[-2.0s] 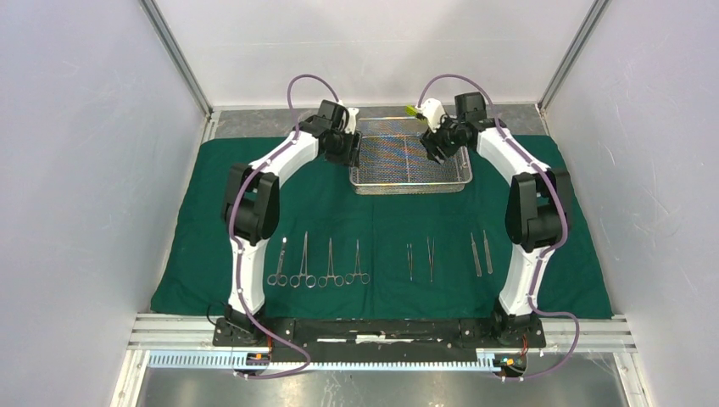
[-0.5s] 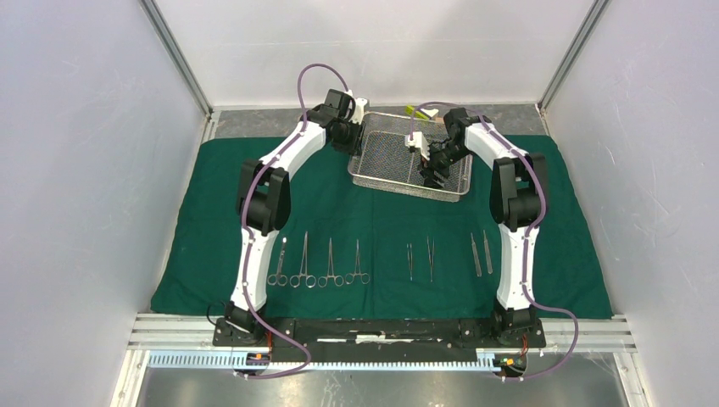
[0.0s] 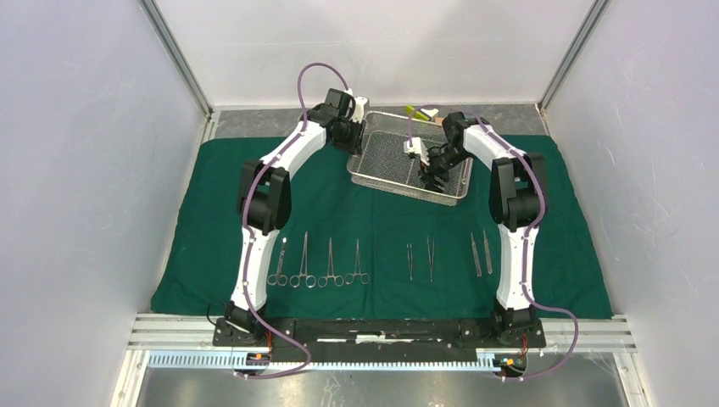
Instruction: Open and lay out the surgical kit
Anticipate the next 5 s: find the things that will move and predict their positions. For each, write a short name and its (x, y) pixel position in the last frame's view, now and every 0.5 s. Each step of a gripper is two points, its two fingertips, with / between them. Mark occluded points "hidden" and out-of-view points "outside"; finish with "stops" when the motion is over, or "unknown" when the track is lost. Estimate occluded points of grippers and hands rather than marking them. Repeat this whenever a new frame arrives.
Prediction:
wire mesh tray: (410, 157) (410, 159) (410, 159) (411, 159) (414, 159) (418, 159) (423, 159) stops
steel tweezers: (406, 186) (407, 185) (408, 184) (412, 177) (415, 163) (419, 151) (422, 152) (419, 158) (406, 173) (407, 188) (404, 197)
robot's left gripper: (354, 152)/(360, 154) (354, 152)/(360, 153) (354, 152)/(361, 153) (356, 154)/(361, 155) (357, 159)/(362, 158) (363, 163)/(368, 161) (368, 165)/(372, 163) (360, 172)/(375, 166) (355, 136)/(370, 142) (381, 175)/(386, 183) (386, 197)/(390, 203)
robot's right gripper: (422, 195)/(420, 180) (420, 190)/(420, 181) (421, 184)/(421, 183) (425, 173)/(425, 173) (427, 166)/(427, 166) (433, 151)/(433, 151) (437, 158)/(437, 158) (436, 157)/(436, 157) (422, 177)/(422, 177) (409, 186)/(409, 186) (405, 195)/(405, 195)

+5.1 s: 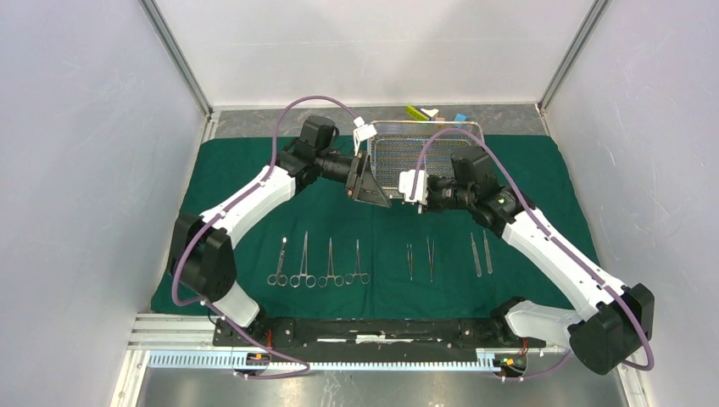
steel tweezers: (403, 198) (403, 199) (399, 199) (391, 195) (367, 188) (368, 189) (369, 193) (374, 196) (379, 198) stops
robot's left gripper: (386, 199)/(391, 204) (389, 204)/(391, 205) (389, 205)/(389, 205) (382, 200)/(382, 200) (361, 194)/(361, 194) (360, 194)/(360, 194) (360, 198)/(360, 198) (363, 204)/(363, 204) (363, 206)/(363, 206) stops
robot's right gripper: (404, 195)/(404, 195) (404, 197)/(404, 197) (405, 198)/(405, 198) (407, 205)/(412, 182) (416, 172)/(430, 154) (394, 192)/(400, 185) (386, 197)/(388, 192) (377, 202)/(378, 199) (374, 206)/(373, 204) stops

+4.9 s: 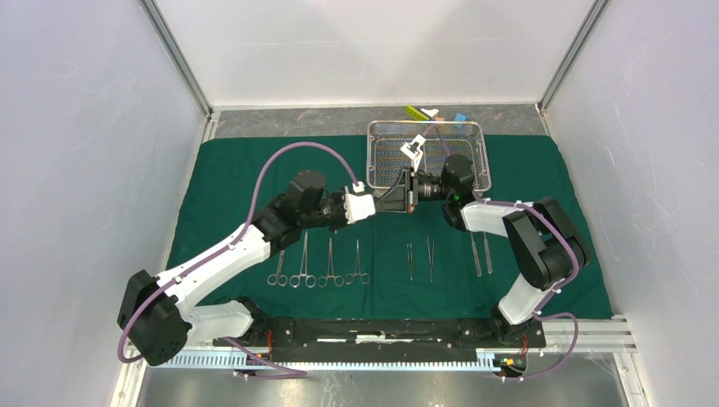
steel tweezers: (380, 200) (382, 202) (386, 199) (390, 199) (391, 200) (387, 202) (383, 213) (383, 232) (394, 246) (404, 252) (411, 252)
robot's left gripper: (363, 210)/(363, 210) (359, 204)/(363, 225) (371, 195)/(374, 221) (376, 199)/(377, 210) (375, 205)/(376, 213) (377, 207)/(377, 207) (370, 221)/(370, 221) (384, 234)/(384, 234) (395, 252)/(395, 252) (411, 249)/(411, 249) (421, 251)/(421, 251)
robot's right gripper: (372, 209)/(372, 209) (374, 212)/(374, 211) (376, 207)/(376, 207) (377, 206)/(377, 205) (379, 205)/(379, 205) (385, 201)/(388, 196) (425, 181)/(440, 168) (450, 189)/(471, 172) (459, 211)/(483, 195) (464, 214)/(489, 199) (465, 213)/(491, 198)

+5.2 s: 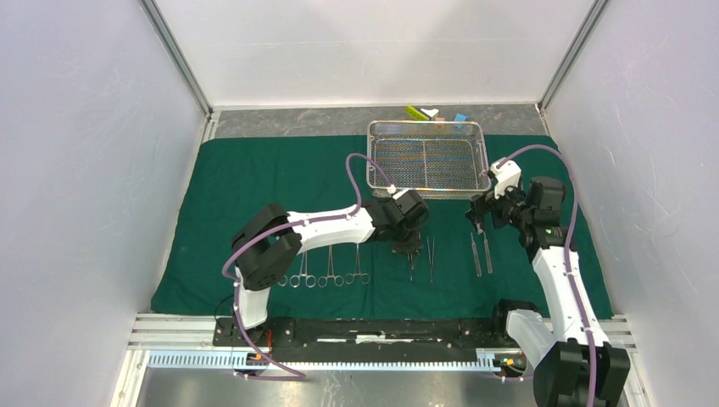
robot's left gripper: (418, 252)/(418, 252) (418, 257)/(418, 257) (419, 261)/(422, 261) (422, 264)/(426, 264) (423, 265)/(426, 265) (423, 264)/(424, 264) (421, 262)/(423, 262) (420, 262)/(425, 261) (414, 262)/(422, 261) (419, 247)/(429, 247) (392, 202)/(401, 203)
robot's right gripper: (466, 212)/(492, 197) (466, 217)/(492, 202) (466, 218)/(492, 204) (466, 219)/(491, 204) (466, 220)/(491, 206) (465, 222)/(490, 208) (464, 223)/(489, 208) (464, 223)/(489, 208) (464, 223)/(489, 208) (462, 228)/(482, 210) (438, 246)/(450, 222)

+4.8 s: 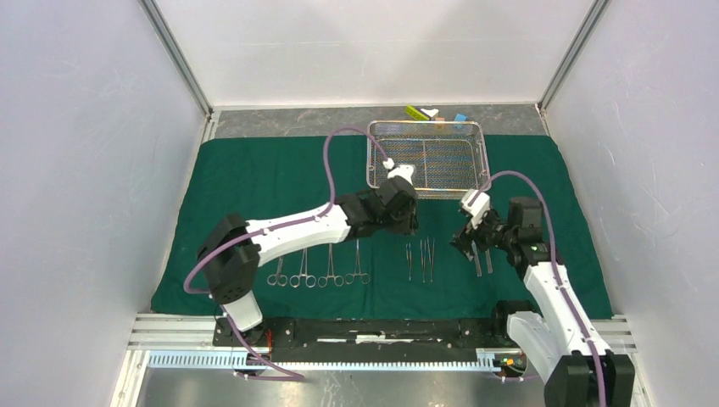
robot's left gripper: (407, 222)/(416, 224) (362, 179)/(371, 178) (359, 172)/(368, 171) stops
robot's right gripper: (449, 240)/(464, 218) (428, 252)/(436, 228) (425, 257)/(432, 233) (425, 256)/(432, 232) (426, 255)/(433, 231) (427, 259)/(433, 235) (425, 262)/(429, 237) (424, 267)/(427, 241) (426, 270)/(427, 243) stops

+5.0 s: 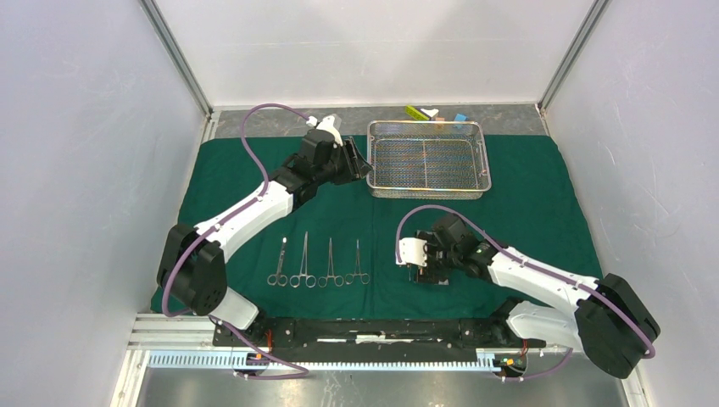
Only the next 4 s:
robot's left gripper: (357, 170)/(370, 167) (358, 170)/(371, 167) (358, 170)/(371, 166) (358, 170)/(372, 166) (347, 168)/(370, 162) (310, 139)/(341, 137) (268, 149)/(303, 151) (244, 165)/(281, 168) (246, 171)/(282, 174)
robot's right gripper: (425, 275)/(425, 247) (426, 274)/(425, 247) (427, 274)/(426, 246) (427, 275)/(426, 247) (421, 244)/(428, 216) (439, 199)/(463, 177) (467, 165)/(500, 152) (469, 177)/(503, 163) (467, 177)/(500, 161)

